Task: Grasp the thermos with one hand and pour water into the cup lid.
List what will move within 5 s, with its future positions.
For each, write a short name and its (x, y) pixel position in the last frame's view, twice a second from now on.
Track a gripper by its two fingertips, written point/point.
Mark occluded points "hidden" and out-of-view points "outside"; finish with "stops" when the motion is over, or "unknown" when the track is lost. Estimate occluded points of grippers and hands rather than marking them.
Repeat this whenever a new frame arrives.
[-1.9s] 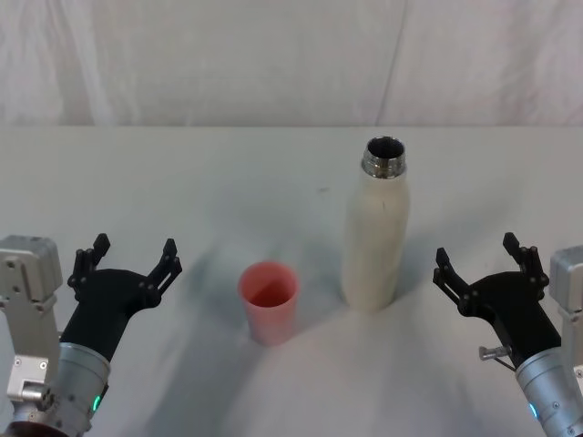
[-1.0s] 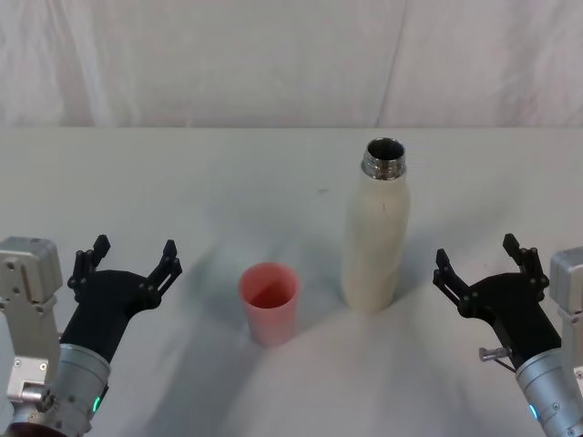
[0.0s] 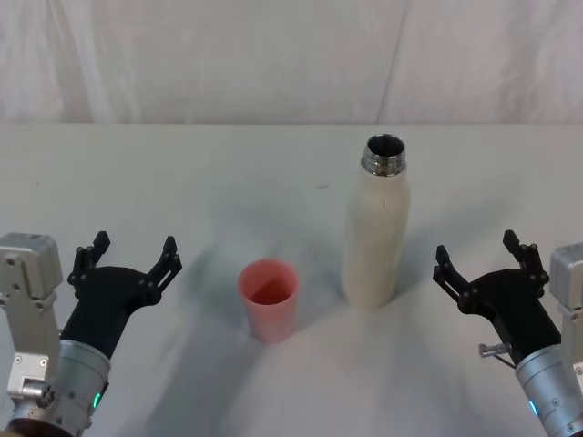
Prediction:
cream thermos bottle: (376, 228) (376, 228) (376, 228) (376, 228) (376, 228) (376, 228) (376, 228) (376, 228) (376, 228) (377, 221) (377, 213)
robot's right gripper: (439, 245)/(503, 232) (439, 244)/(503, 231) (413, 250)/(474, 233) (385, 253)/(444, 232) (366, 246)/(424, 224) (354, 242)/(412, 219) (347, 238)/(404, 216) (345, 236)/(400, 215) (340, 233)/(395, 213) (340, 230)/(393, 212) (341, 216)/(395, 196)

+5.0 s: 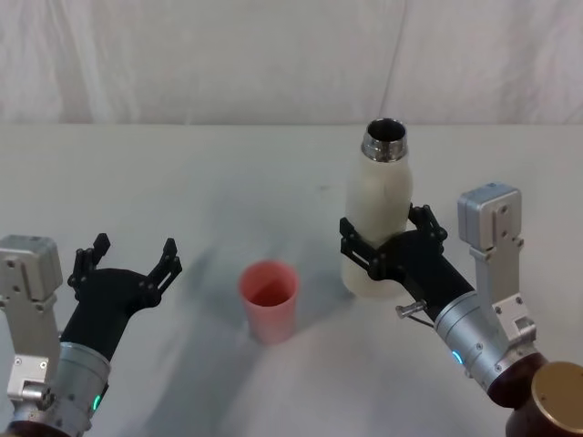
cream thermos bottle: (377, 213) (378, 205) (379, 202) (380, 201) (378, 203) (373, 214) (369, 225) (367, 229) (367, 221) (370, 223) (373, 221)
robot's right gripper: (341, 216)/(395, 196) (341, 205)/(397, 183) (342, 205)/(397, 183) (342, 205)/(397, 183) (342, 205)/(397, 183) (342, 206)/(397, 183) (331, 230)/(382, 191) (326, 245)/(369, 196) (339, 241)/(372, 190) (345, 246)/(368, 195) (351, 248)/(368, 198)

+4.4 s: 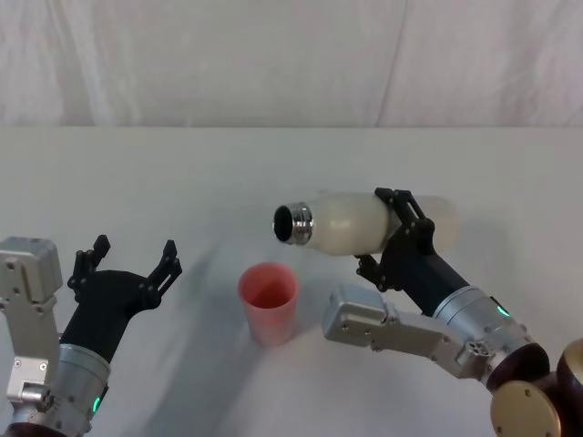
cream thermos bottle: (369, 224) (372, 221) (375, 219) (378, 216) (378, 215) stops
robot's right gripper: (344, 245)/(369, 193) (350, 248)/(368, 197) (354, 247)/(368, 197) (357, 242)/(368, 193) stops

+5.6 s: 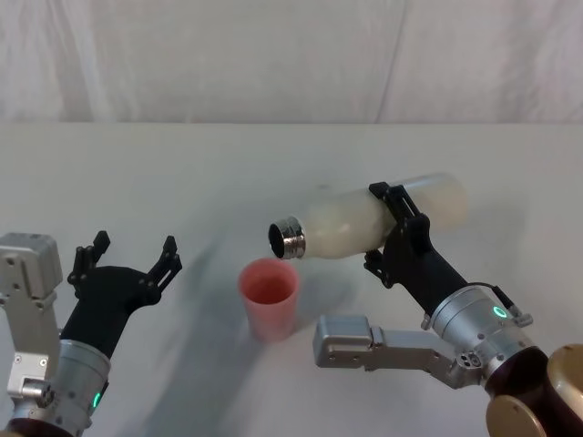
cream thermos bottle: (371, 218) (386, 219) (408, 222) (434, 231) (428, 229) (404, 220) (394, 211) (391, 210) (390, 212) (387, 216) (388, 217)
robot's right gripper: (348, 245)/(363, 194) (351, 240)/(371, 190) (376, 239)/(418, 190) (397, 247)/(452, 203) (391, 242)/(447, 208) (368, 229)/(420, 203) (358, 219)/(409, 195) (354, 214)/(405, 193) (356, 214)/(406, 195) (353, 217)/(403, 197) (352, 218)/(403, 198)

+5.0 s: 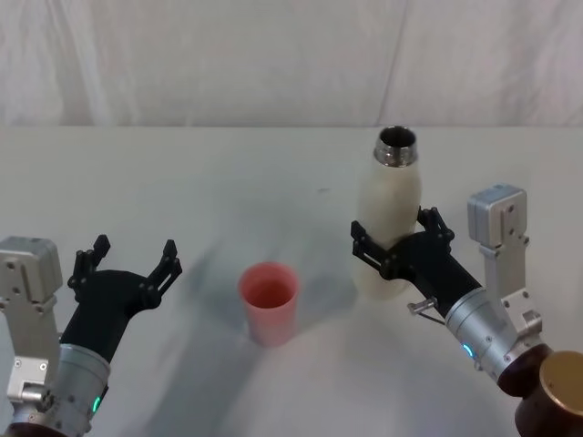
robot's right gripper: (352, 218)/(403, 198) (351, 221)/(403, 200) (359, 229)/(412, 207) (382, 245)/(437, 224) (412, 255)/(471, 234) (434, 262)/(496, 245) (431, 254)/(493, 240) (424, 248)/(485, 233) stops

